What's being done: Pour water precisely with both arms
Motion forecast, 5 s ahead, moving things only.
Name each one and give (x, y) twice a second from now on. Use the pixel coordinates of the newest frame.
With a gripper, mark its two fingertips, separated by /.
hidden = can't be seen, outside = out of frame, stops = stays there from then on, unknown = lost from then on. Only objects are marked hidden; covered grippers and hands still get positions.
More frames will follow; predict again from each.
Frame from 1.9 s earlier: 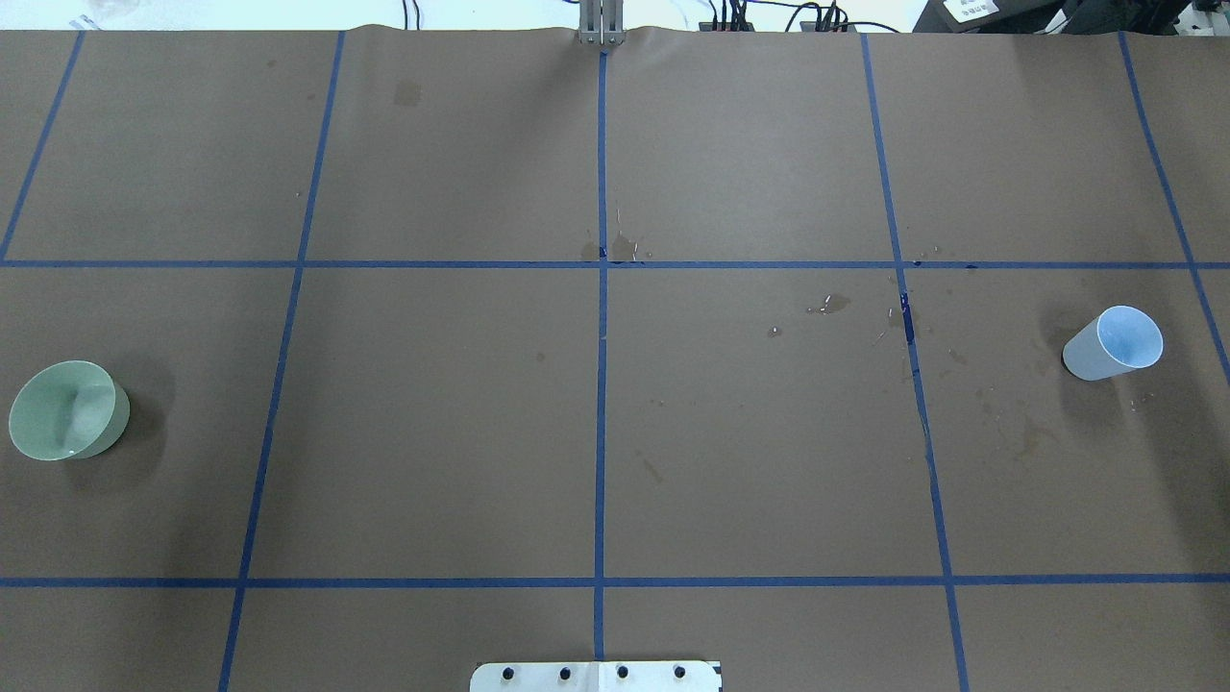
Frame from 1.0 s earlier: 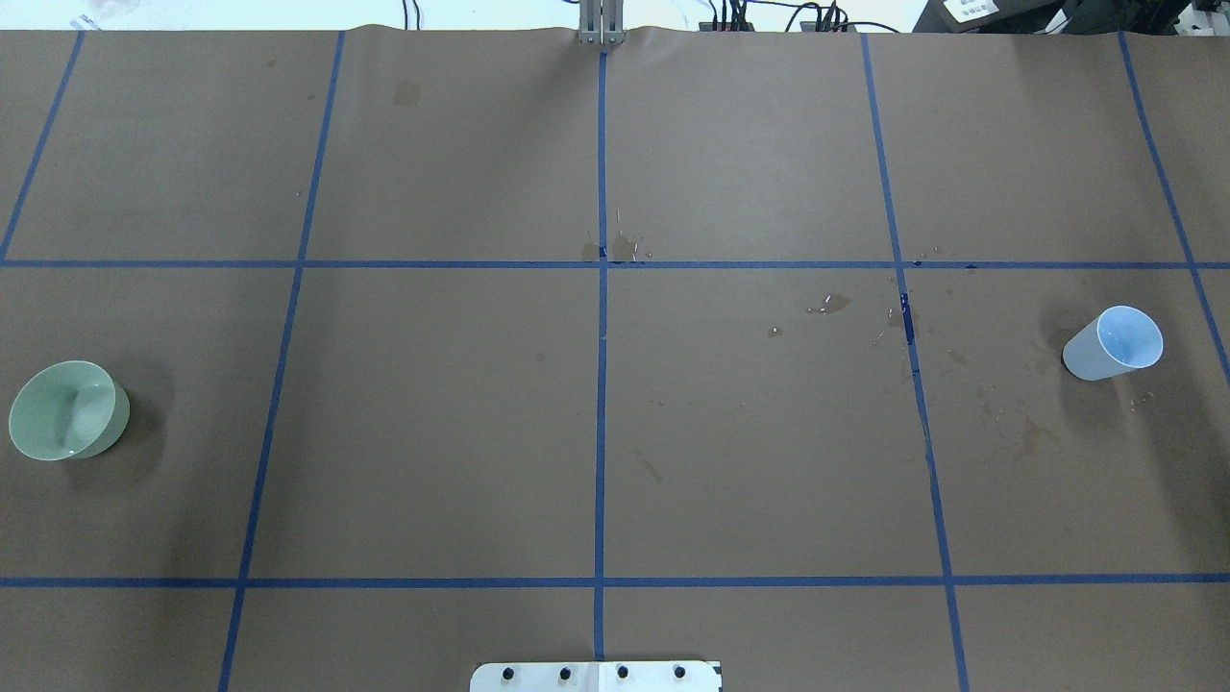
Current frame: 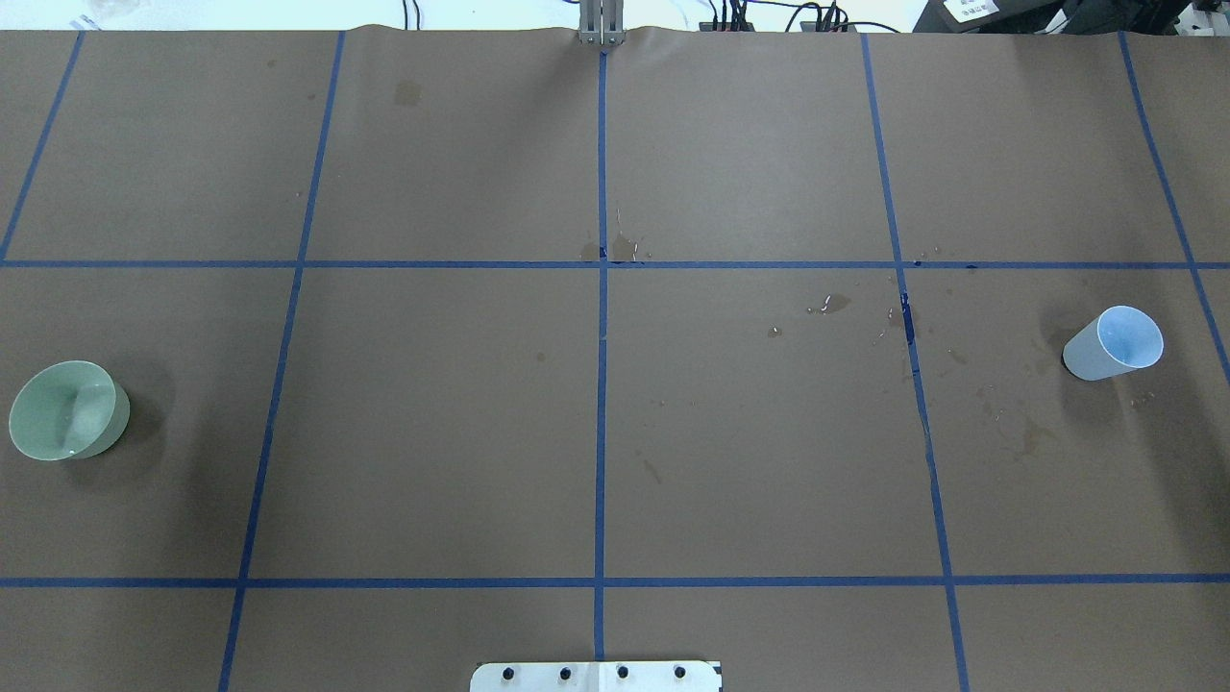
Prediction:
pale green bowl: (69, 409) (69, 409) (69, 409) (71, 410) (86, 413) (169, 383) (352, 306) (495, 276) (580, 316) (603, 320) (603, 325)
robot's left gripper: outside outside/(53, 341) outside/(66, 376) outside/(52, 403) (32, 417)/(48, 417) (76, 397)/(77, 397) (238, 272)/(240, 271) (474, 296)/(476, 295) (533, 330)/(535, 329) (560, 332)/(561, 332) (537, 332)/(577, 318)

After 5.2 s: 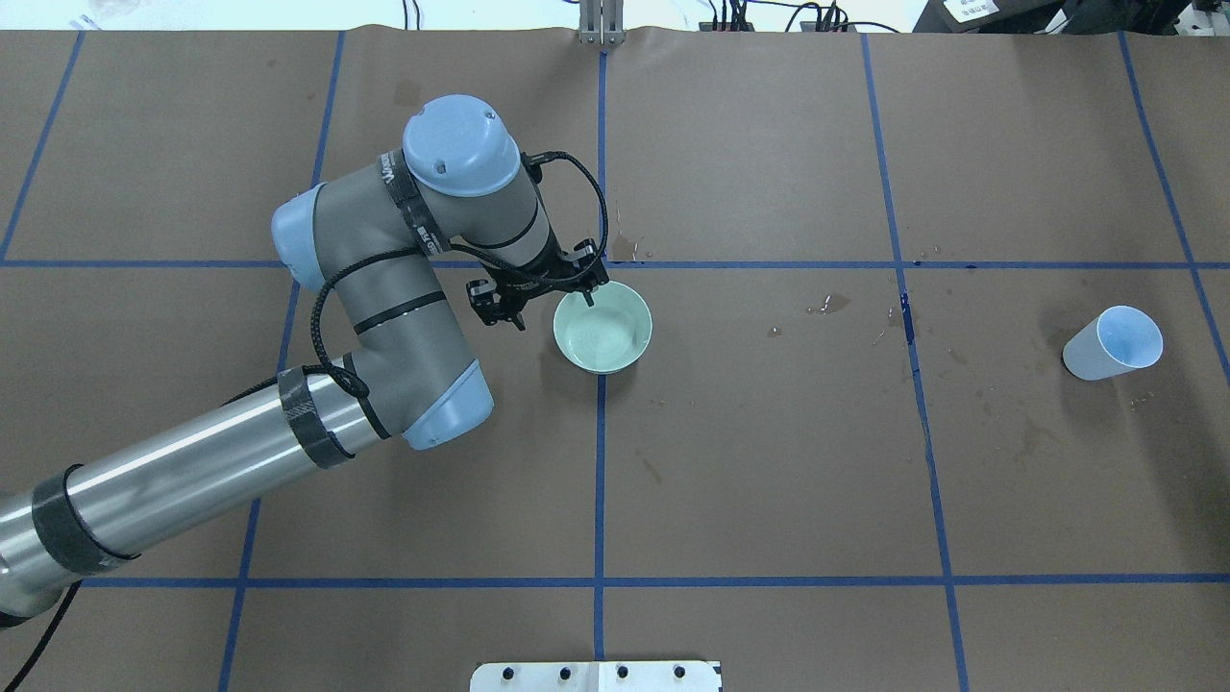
robot's left gripper: (526, 317)/(580, 298) (444, 227)/(525, 203) (416, 214)/(500, 191) (412, 212)/(497, 188) (412, 212)/(497, 189) (412, 213)/(496, 190) (413, 216)/(497, 193) stops
robot's right gripper: outside outside outside (1188, 351)/outside (1115, 371)/(1201, 390) (1088, 381)/(1171, 400) (1079, 369)/(1161, 386) (1076, 358)/(1158, 372) (1062, 355)/(1143, 367) stops

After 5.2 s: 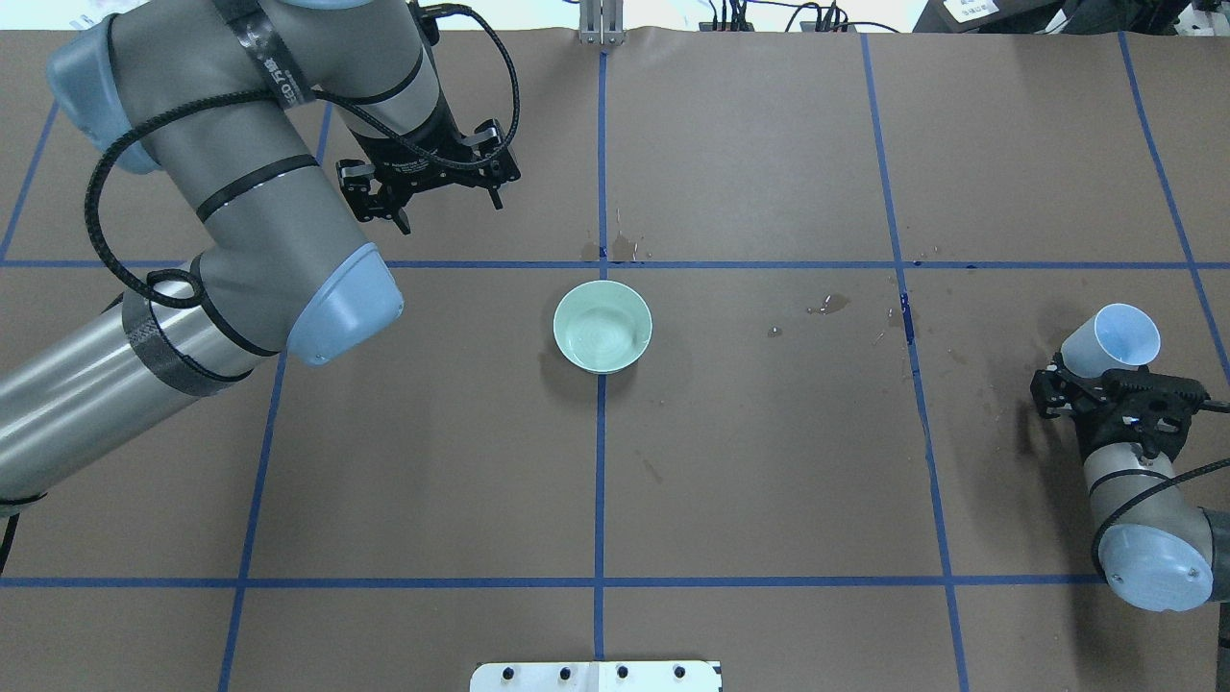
light blue cup: (1111, 340) (1112, 340) (1117, 334) (1114, 325) (1110, 317) (1097, 301) (1080, 281) (990, 283) (898, 285) (816, 292) (750, 306)
robot's left gripper: (409, 224)/(492, 201) (409, 224)/(493, 201) (409, 224)/(493, 202) (409, 225)/(492, 203) (409, 226)/(492, 204) (410, 226)/(493, 204) (407, 228)/(490, 206) (403, 230)/(485, 208) (390, 214)/(474, 193) (296, 200)/(384, 191) (225, 185)/(314, 183)
robot's right gripper: (1058, 357)/(1138, 368) (1066, 353)/(1146, 365) (1072, 347)/(1146, 358) (1071, 337)/(1129, 347) (1065, 329)/(1122, 340) (1058, 314)/(1113, 326) (1037, 297)/(1092, 302) (976, 283)/(1033, 272) (867, 295)/(917, 273) (782, 333)/(824, 301) (732, 363)/(768, 323)

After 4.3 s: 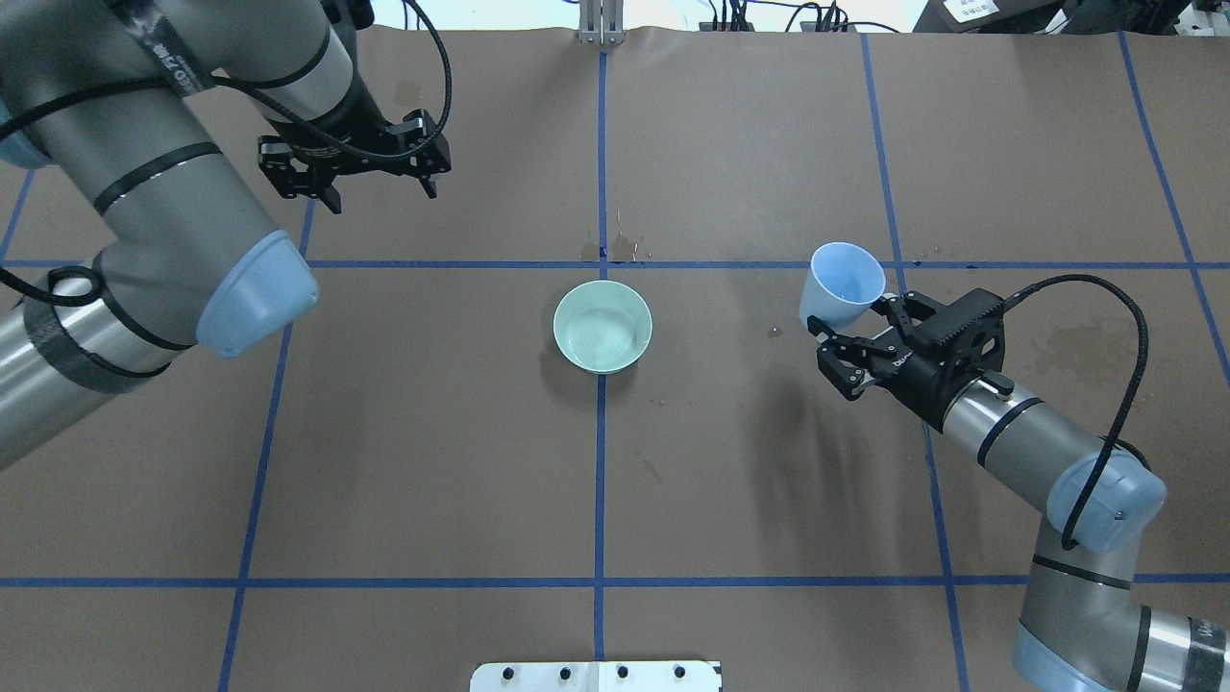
light blue cup: (842, 286) (776, 301) (711, 315) (667, 321) (654, 317) (650, 320) (648, 324) (650, 326) (651, 324) hidden hidden
robot's left gripper: (345, 205)/(431, 190) (239, 188)/(328, 186) (219, 183)/(309, 181) (210, 183)/(300, 181) (206, 181)/(296, 180) (196, 179)/(287, 178) stops
robot's right gripper: (813, 317)/(858, 290) (756, 356)/(794, 319) (687, 364)/(723, 321) (660, 361)/(695, 316) (657, 354)/(690, 308) (663, 365)/(692, 316) (649, 363)/(675, 313) (653, 360)/(676, 309) (667, 357)/(687, 304) (675, 352)/(690, 298) (652, 341)/(666, 285)

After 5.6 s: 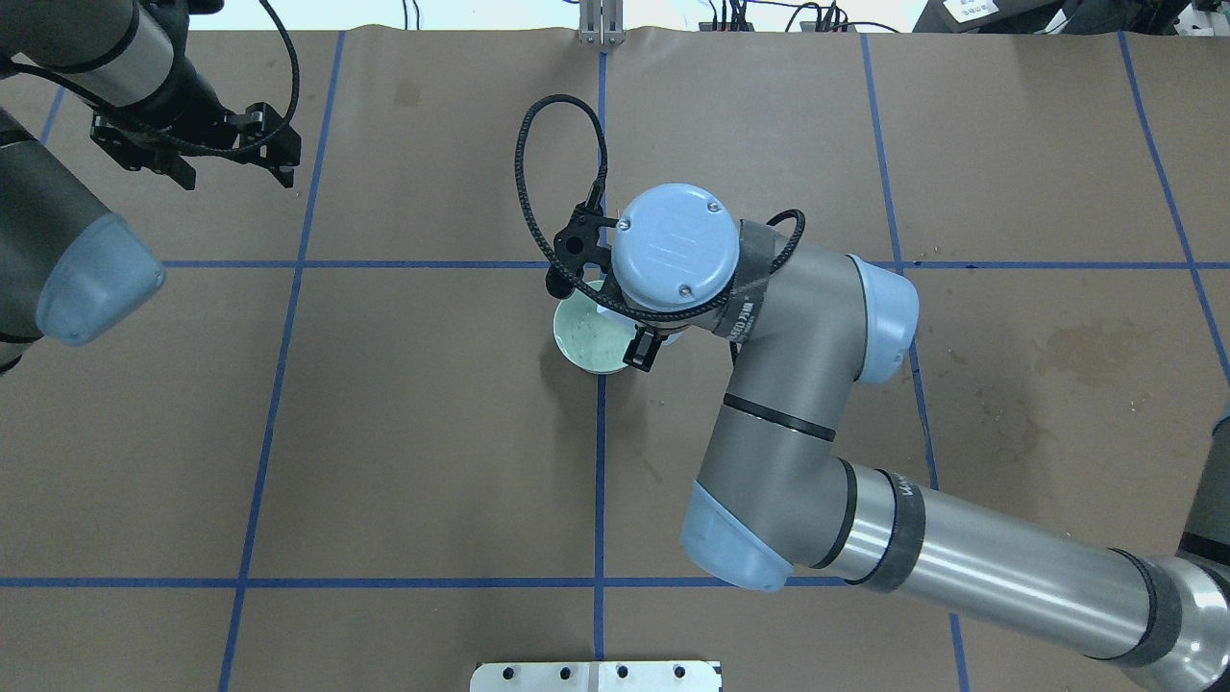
light blue cup: (642, 302) (693, 250) (810, 196) (980, 176) (1020, 234) (1035, 305) (1025, 339) (1021, 348) (1023, 354) (1024, 356) (1015, 363)
robot's right gripper: (647, 338)/(670, 286) (661, 306)/(704, 264) (791, 241)/(849, 213) (933, 203)/(1000, 204) (1031, 254)/(1095, 267) (994, 324)/(1052, 337) (979, 352)/(1034, 364) (976, 360)/(1031, 370) (983, 364)/(1038, 374) (983, 364)/(1038, 373) (972, 366)/(1048, 378)

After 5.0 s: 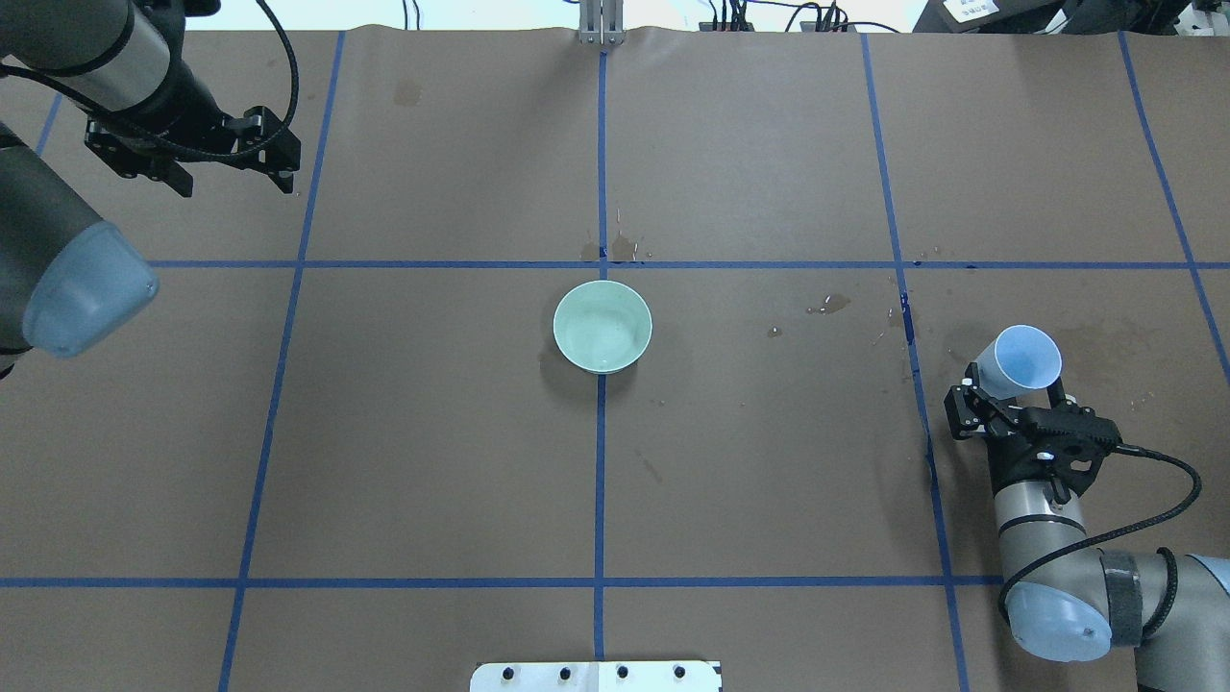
robot's left gripper: (192, 188)/(285, 185) (192, 187)/(284, 185) (189, 188)/(282, 185) (181, 191)/(276, 188) (184, 191)/(280, 189) (289, 226)/(375, 218) (451, 272)/(526, 255) (508, 316)/(579, 303) (520, 329)/(584, 318) (547, 331)/(589, 324) (561, 333)/(579, 329)
robot's right gripper: (972, 366)/(1048, 378) (964, 371)/(1041, 383) (984, 390)/(1064, 399) (994, 401)/(1077, 409) (1029, 369)/(1124, 371) (1101, 293)/(1208, 283) (1206, 234)/outside outside outside stops

